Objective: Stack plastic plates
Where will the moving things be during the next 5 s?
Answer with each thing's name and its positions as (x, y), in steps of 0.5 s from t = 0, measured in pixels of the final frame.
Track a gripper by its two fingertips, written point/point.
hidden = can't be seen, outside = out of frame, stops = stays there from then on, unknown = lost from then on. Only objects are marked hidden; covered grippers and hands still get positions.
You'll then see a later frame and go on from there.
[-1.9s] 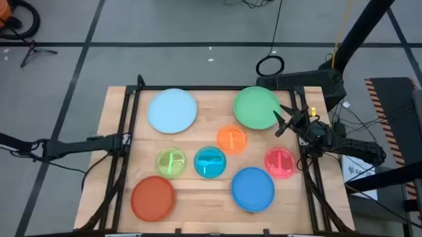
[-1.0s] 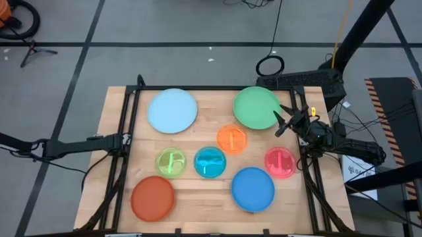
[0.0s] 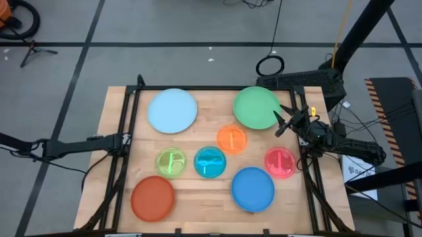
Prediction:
robot's left gripper: outside outside (54, 79)/(54, 84) (139, 106)/(139, 110) (157, 121)/(156, 124) (166, 120)/(166, 123) (169, 113)/(169, 116) (185, 111)/(186, 114) (202, 110)/(204, 114) (219, 106)/(220, 110) (236, 103)/(237, 107)
robot's right gripper: (274, 111)/(280, 105) (274, 111)/(280, 106) (274, 111)/(280, 106) (274, 111)/(280, 106) (276, 108)/(280, 103) (279, 104)/(284, 98) (269, 102)/(273, 96) (265, 106)/(270, 99) stops

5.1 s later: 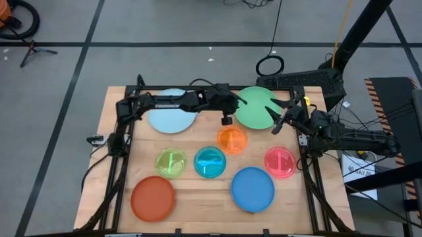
robot's left gripper: (238, 103)/(239, 107) (245, 103)/(246, 107) (246, 107)/(247, 112) (252, 122)/(253, 126) (252, 123)/(253, 127) (251, 124)/(252, 128) (251, 126)/(252, 130) (250, 120)/(251, 130) stops

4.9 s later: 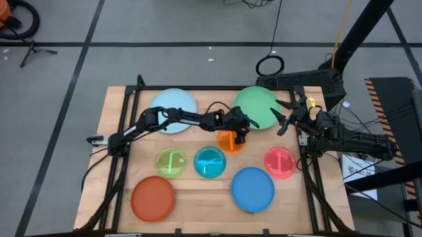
green plastic plate: (256, 107) (256, 107) (254, 106) (247, 100) (237, 90) (212, 95) (187, 100) (176, 104) (173, 106) (171, 107) (169, 108)
robot's left gripper: (248, 122)/(250, 131) (248, 121)/(250, 129) (249, 122)/(250, 127) (254, 119)/(254, 119) (241, 111)/(241, 111) (220, 114)/(220, 115) (201, 119)/(201, 119) (182, 120)/(182, 120) stops
robot's right gripper: (271, 108)/(275, 101) (271, 107)/(276, 100) (271, 107)/(276, 100) (270, 108)/(275, 101) (270, 110)/(274, 104) (269, 111)/(274, 105) (269, 111)/(274, 105) (269, 111)/(273, 105) (261, 118)/(265, 113) (255, 126)/(258, 123) (251, 127)/(253, 123)

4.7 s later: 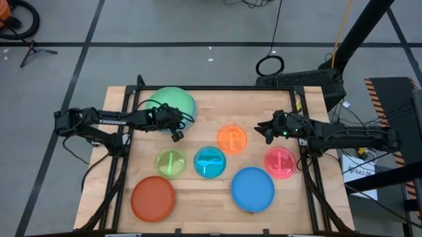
robot's left gripper: (181, 121)/(182, 122) (180, 119)/(183, 123) (186, 114)/(188, 120) (190, 108)/(192, 114) (189, 108)/(192, 115) (188, 128)/(189, 134) (179, 155)/(180, 160) (161, 172)/(162, 177) (151, 172)/(152, 178) (150, 172)/(151, 178) (150, 176)/(152, 182)
robot's right gripper: (254, 128)/(257, 124) (251, 127)/(253, 123) (244, 129)/(246, 125) (239, 132)/(243, 128) (242, 133)/(248, 129) (234, 134)/(238, 128) (229, 140)/(231, 132) (229, 138)/(231, 130) stops

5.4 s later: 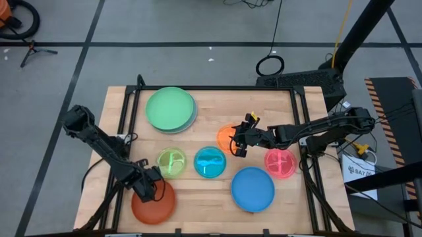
red-brown plastic plate: (154, 201) (155, 202) (154, 204) (169, 178) (173, 131) (168, 110) stops
robot's left gripper: (152, 180)/(153, 186) (151, 182)/(151, 183) (150, 183)/(150, 183) (162, 161)/(162, 161) (161, 112)/(161, 112) (154, 93)/(154, 93) (154, 93)/(154, 93) (155, 91)/(156, 93) (172, 95)/(174, 97) (186, 100)/(187, 103) (196, 105)/(197, 108)
robot's right gripper: (229, 135)/(231, 128) (229, 136)/(231, 128) (229, 135)/(231, 128) (229, 135)/(231, 128) (229, 136)/(231, 128) (229, 136)/(231, 128) (229, 136)/(231, 128) (229, 136)/(231, 128) (229, 138)/(232, 131) (231, 146)/(234, 139) (232, 154)/(236, 148)

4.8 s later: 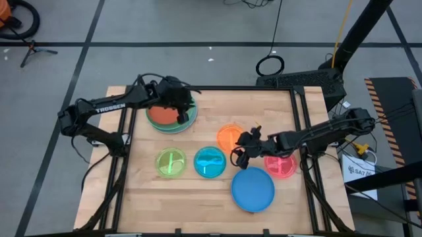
robot's left gripper: (194, 103)/(194, 106) (198, 108)/(198, 111) (199, 112)/(199, 115) (198, 112)/(198, 115) (193, 117)/(193, 121) (188, 122)/(188, 125) (186, 131)/(186, 134) (190, 141)/(190, 144) (192, 140)/(192, 143) (193, 140)/(193, 144) (195, 139)/(195, 143)
robot's right gripper: (232, 151)/(235, 144) (233, 158)/(236, 152) (235, 161)/(239, 157) (241, 157)/(246, 153) (245, 151)/(251, 149) (242, 145)/(248, 143) (238, 139)/(243, 136) (239, 149)/(243, 144) (252, 169)/(253, 162) (251, 170)/(252, 163) (249, 167)/(250, 166)

